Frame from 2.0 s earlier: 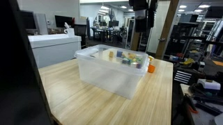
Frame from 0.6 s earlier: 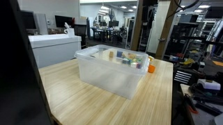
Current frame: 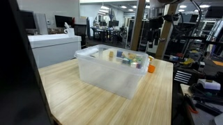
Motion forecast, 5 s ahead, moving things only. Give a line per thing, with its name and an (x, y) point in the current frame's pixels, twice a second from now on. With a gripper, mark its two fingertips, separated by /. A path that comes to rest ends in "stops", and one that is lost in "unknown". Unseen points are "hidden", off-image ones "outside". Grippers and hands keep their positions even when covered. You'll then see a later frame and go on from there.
large wooden block: (145, 62) (145, 63) (145, 63) (145, 60) (136, 42) (118, 48) (103, 76) stops
gripper: (156, 45)/(151, 48) (153, 56)/(147, 60) (149, 62)/(144, 66) (144, 60)/(141, 62) (140, 40)/(137, 42) (122, 33)/(118, 36) (129, 34)/(122, 36) (140, 45)/(134, 47) (141, 48)/(135, 50) (149, 52)/(142, 54) (154, 59)/(147, 62)

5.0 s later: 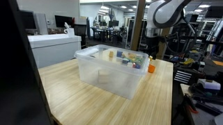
orange cube: (151, 68) (152, 69) (149, 61) (145, 53) (137, 46) (125, 43) (114, 77) (116, 78) stops
gripper: (154, 59)/(147, 62) (154, 66)/(147, 70) (152, 70)/(148, 72) (150, 65)/(147, 67) (135, 41)/(132, 42) (124, 44)/(120, 46) (124, 43)/(117, 46) (136, 45)/(128, 47) (140, 55)/(136, 59) (137, 62)/(135, 67) (131, 65)/(129, 69)

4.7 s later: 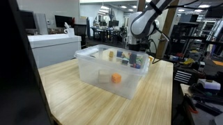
red and white block: (133, 65) (135, 66) (138, 67) (135, 57) (129, 40) (128, 60) (128, 78) stops
rounded blue block: (138, 66) (141, 67) (144, 68) stops
gripper: (134, 63)/(132, 68) (131, 66)/(129, 69) (136, 69)/(135, 71) (134, 57)/(132, 59) (127, 40)/(125, 41) (121, 44)/(119, 47) (133, 40)/(128, 44) (146, 46)/(144, 49) (147, 58)/(150, 63) (142, 63)/(146, 69) (139, 66)/(141, 71)

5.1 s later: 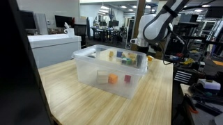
rounded blue block: (145, 69) (146, 69) (146, 69) (146, 69) (146, 69) (146, 69) (145, 69) (143, 67) (135, 54) (127, 40) (122, 41)
green toy car: (140, 61) (141, 61) (143, 61) (145, 61) stops
gripper: (138, 66)/(140, 70) (138, 66)/(138, 67) (136, 63)/(134, 66) (143, 61)/(137, 66) (147, 62)/(139, 67) (150, 65)/(141, 68) (147, 66)/(139, 67) (143, 68)/(139, 69) (141, 59)/(137, 60) (129, 36)/(125, 37) (120, 35)/(115, 36)

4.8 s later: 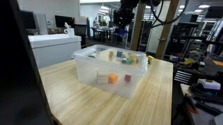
rounded blue block: (122, 32) (122, 54) (122, 74) stops
green toy car: (146, 61) (146, 61) (146, 61) (146, 61) (146, 61) (146, 61) (146, 61) (144, 62) (138, 56) (129, 43) (122, 41)
gripper: (121, 32)/(117, 33) (123, 36)/(115, 38) (137, 38)/(134, 40) (144, 47)/(141, 49) (145, 52)/(142, 55) (148, 56)/(146, 59) (148, 60)/(146, 64) (147, 63)/(146, 65) (142, 57)/(142, 59) (133, 44)/(132, 46) (123, 41)/(124, 44)

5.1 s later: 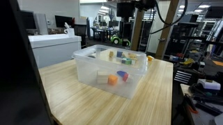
green toy car: (121, 41) (118, 58) (116, 75) stops
green block: (128, 61) (128, 61) (128, 61) (128, 61) (128, 61) (128, 62) (128, 62) (127, 62) (126, 62) (124, 62) (123, 62)
gripper: (122, 42)/(124, 46) (122, 41)/(125, 46) (130, 35)/(129, 38) (137, 38)/(135, 41) (136, 47)/(133, 51) (133, 54)/(131, 57) (131, 56)/(130, 60) (129, 57)/(129, 61) (127, 59)/(128, 63) (127, 61)/(128, 64) (126, 62)/(127, 64)

